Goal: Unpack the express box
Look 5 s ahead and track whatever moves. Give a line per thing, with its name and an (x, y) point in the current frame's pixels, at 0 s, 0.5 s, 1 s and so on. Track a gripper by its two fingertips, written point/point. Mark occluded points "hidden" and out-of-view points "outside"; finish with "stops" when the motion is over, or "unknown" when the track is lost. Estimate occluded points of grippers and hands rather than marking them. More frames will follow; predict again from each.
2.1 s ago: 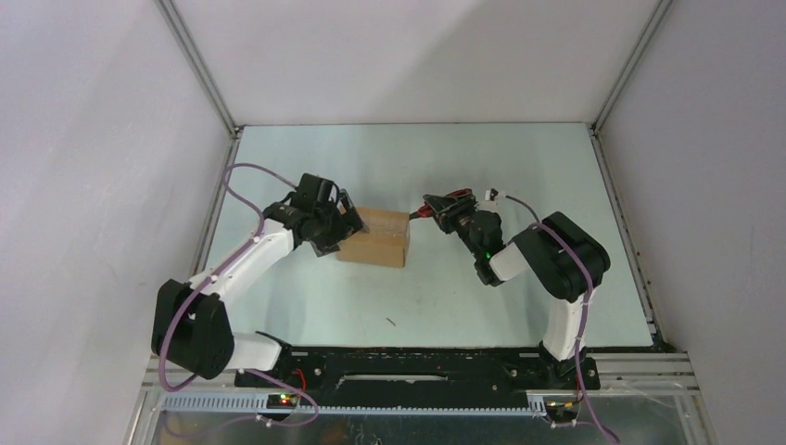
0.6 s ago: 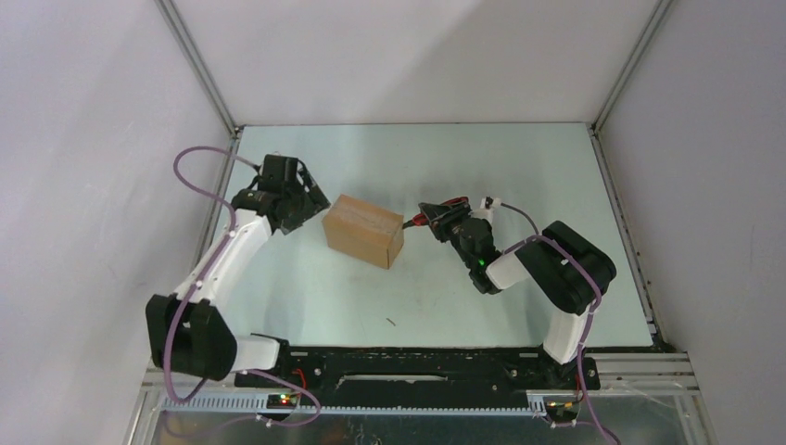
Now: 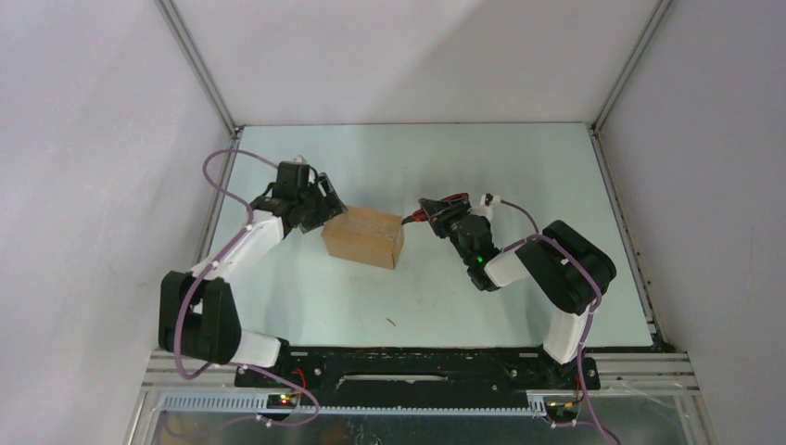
robot's left gripper: (324, 221)/(346, 209) (331, 234)/(350, 221) (331, 235)/(350, 222) (333, 235)/(351, 223) (333, 237)/(352, 224) (334, 237)/(352, 224) (334, 237)/(352, 224) (334, 237)/(352, 224) (334, 236)/(353, 223) (338, 235)/(357, 222) (332, 237)/(362, 221)

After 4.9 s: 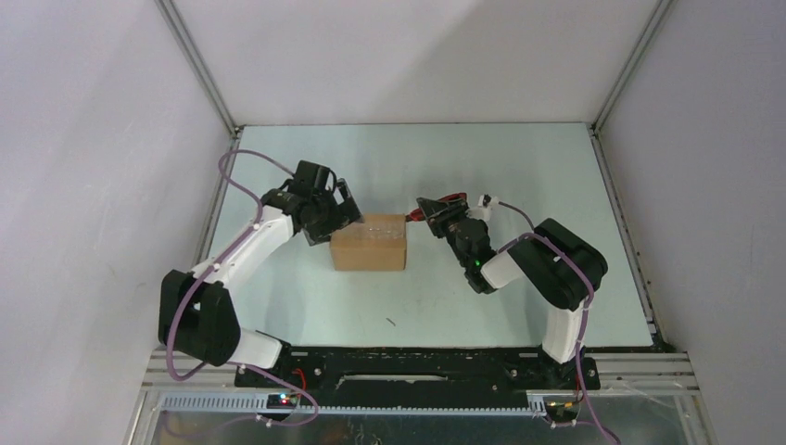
robot's left gripper: (333, 237)/(363, 221) (320, 227)/(356, 225) (354, 235)/(375, 267) (359, 234)/(370, 268) (360, 229)/(374, 262) (358, 228)/(379, 256) (357, 229)/(381, 255) stops

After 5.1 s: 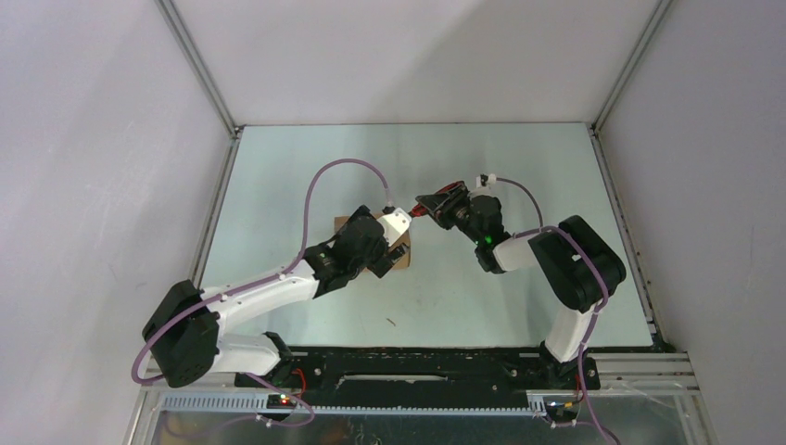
robot's right gripper: (420, 196)/(421, 200) (416, 199)/(418, 202) (418, 201)/(419, 204) (418, 201)/(420, 204) (416, 203)/(418, 206) (417, 205)/(418, 208) (417, 207)/(419, 210) (418, 209)/(420, 212) stops

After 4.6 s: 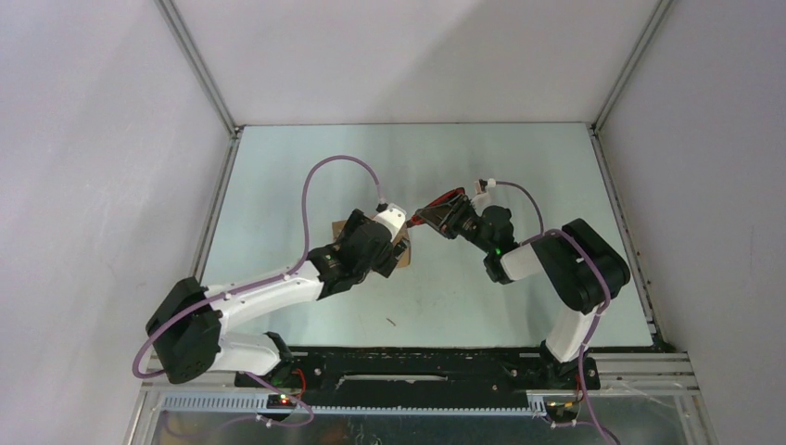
robot's left gripper: (356, 233)/(387, 251) (356, 233)/(387, 251) (355, 233)/(386, 251) (355, 232)/(386, 252) (359, 232)/(386, 255) (357, 231)/(384, 255) (354, 232)/(383, 253) (355, 233)/(386, 251) (355, 232)/(386, 250) (365, 232)/(391, 257) (392, 230)/(405, 264)

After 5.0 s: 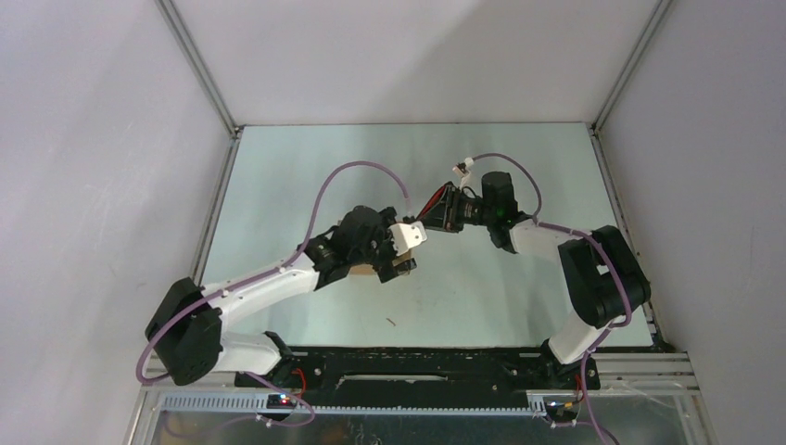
brown cardboard box: (375, 246) (375, 247) (375, 249) (375, 252) (377, 256) (378, 256) (377, 257) (378, 257) (379, 260) stops
robot's left gripper: (391, 230)/(405, 264) (399, 236)/(408, 268) (402, 244)/(409, 269) (401, 245)/(407, 263) (398, 250)/(404, 265) (393, 245)/(405, 275) (393, 248)/(402, 282) (399, 248)/(405, 273) (400, 251)/(405, 272) stops

